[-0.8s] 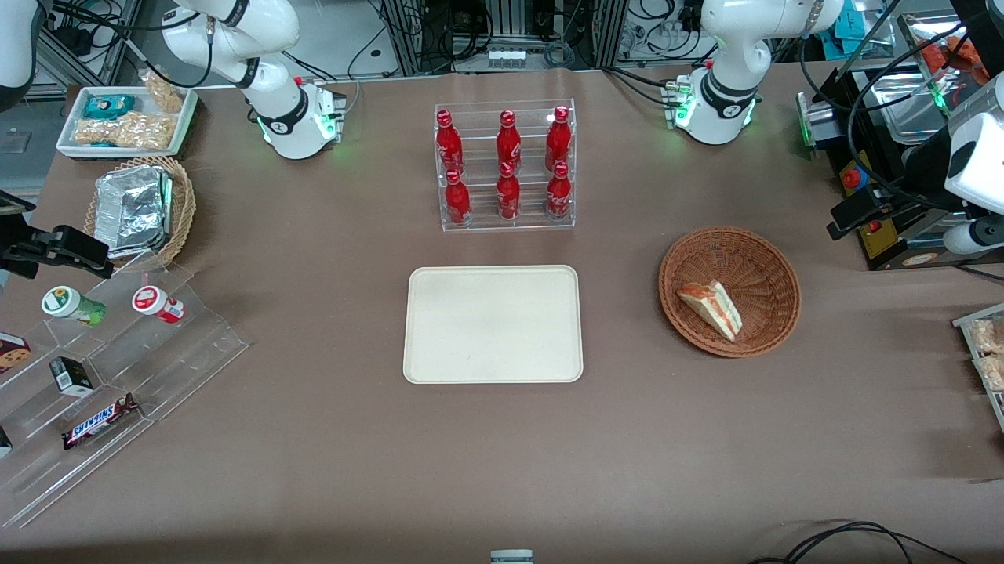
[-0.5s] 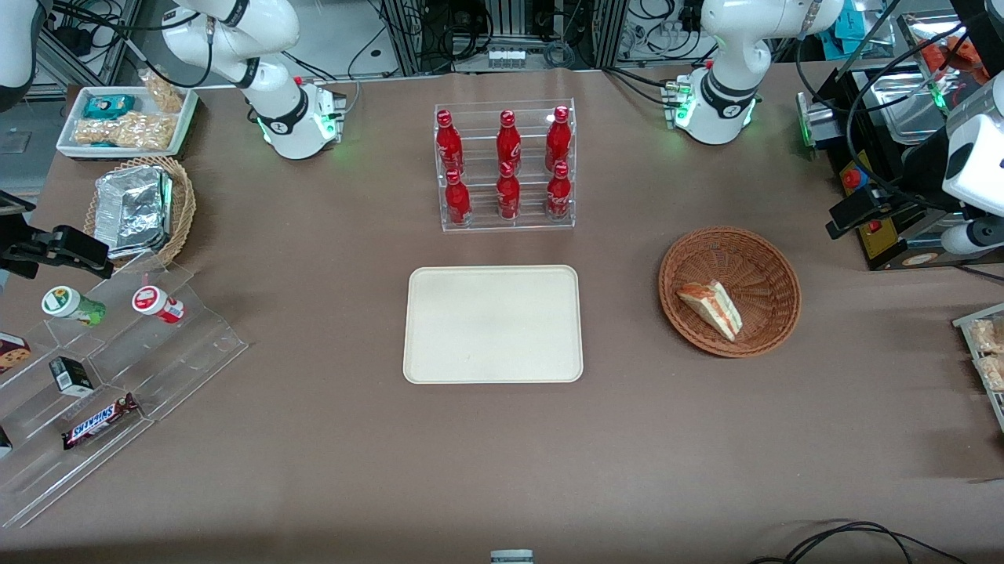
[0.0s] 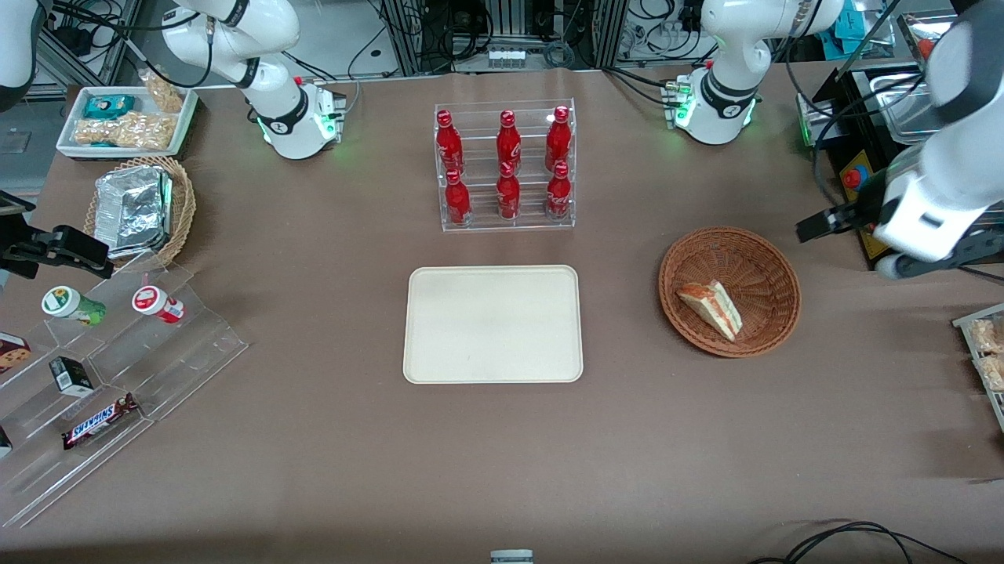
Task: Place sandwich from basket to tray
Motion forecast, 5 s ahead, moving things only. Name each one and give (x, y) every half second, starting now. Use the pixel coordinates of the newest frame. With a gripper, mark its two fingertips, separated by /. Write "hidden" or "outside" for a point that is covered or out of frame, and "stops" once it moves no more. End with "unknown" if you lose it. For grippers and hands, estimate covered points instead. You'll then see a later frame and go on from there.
triangular sandwich: (711, 309) (711, 309) (711, 309) (711, 309) (711, 309) (712, 310) (718, 314) (674, 305) (579, 296) (508, 318) (504, 317)
gripper: (803, 236)/(858, 219) (761, 287)/(794, 254) (717, 305)/(742, 271) (700, 299)/(726, 268) (698, 299)/(721, 271) (701, 293)/(711, 281) (713, 300)/(716, 296) (677, 278)/(683, 274) (570, 260)/(574, 259) (502, 287)/(506, 286) (482, 293)/(505, 287)

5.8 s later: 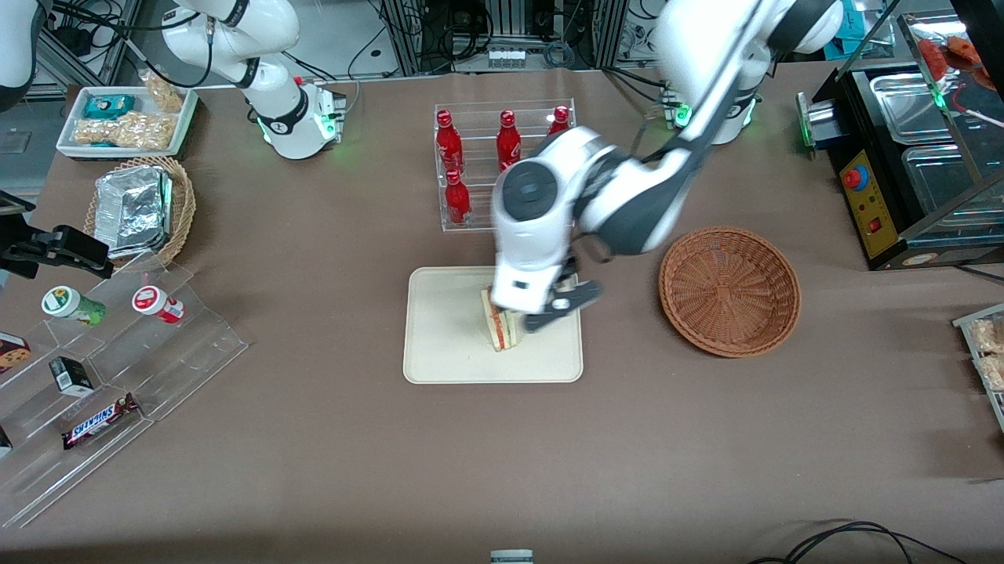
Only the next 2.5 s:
gripper: (514, 308)/(557, 285) (691, 272)/(740, 244) (842, 249)/(893, 221) (870, 214)/(929, 197) (847, 194)/(913, 182) (834, 218)/(899, 208)

